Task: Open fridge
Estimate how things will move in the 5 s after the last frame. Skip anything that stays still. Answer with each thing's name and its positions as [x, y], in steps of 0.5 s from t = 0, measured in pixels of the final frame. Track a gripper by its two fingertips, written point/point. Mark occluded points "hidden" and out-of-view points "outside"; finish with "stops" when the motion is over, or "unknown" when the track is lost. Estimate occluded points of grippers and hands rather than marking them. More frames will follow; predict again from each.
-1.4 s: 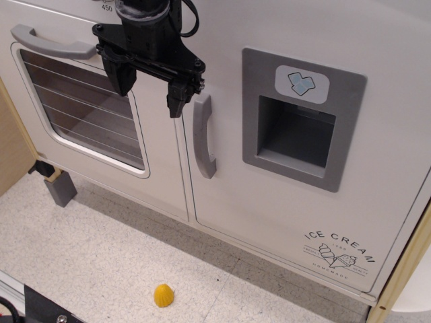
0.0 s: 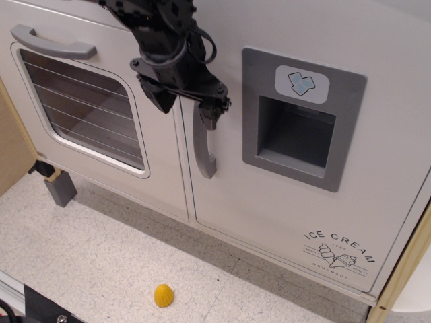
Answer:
white toy fridge door: [302, 116] [302, 116] [302, 116] [295, 128] [293, 131] [296, 126] [296, 125] [296, 126] [292, 133] [286, 145] [281, 168]
black robot gripper: [166, 112]/[211, 129] [179, 123]/[215, 139] [186, 131]/[202, 137] [163, 151]/[180, 158] [100, 134]/[129, 143] [29, 88]/[80, 96] [35, 38]/[92, 37] [75, 30]/[132, 25] [93, 41]/[147, 39] [101, 63]/[152, 65] [86, 104]/[136, 112]

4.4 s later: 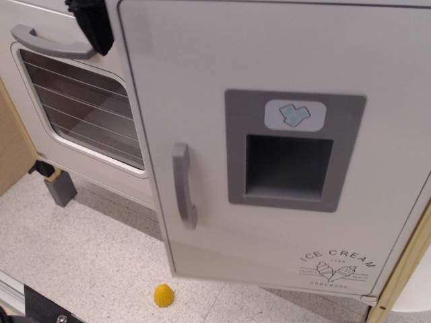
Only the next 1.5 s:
white toy fridge door: [288, 141] [282, 164] [287, 188] [299, 211]
black robot gripper: [104, 55]/[155, 56] [89, 95]/[139, 102] [84, 126]/[132, 138] [90, 148]/[138, 170]

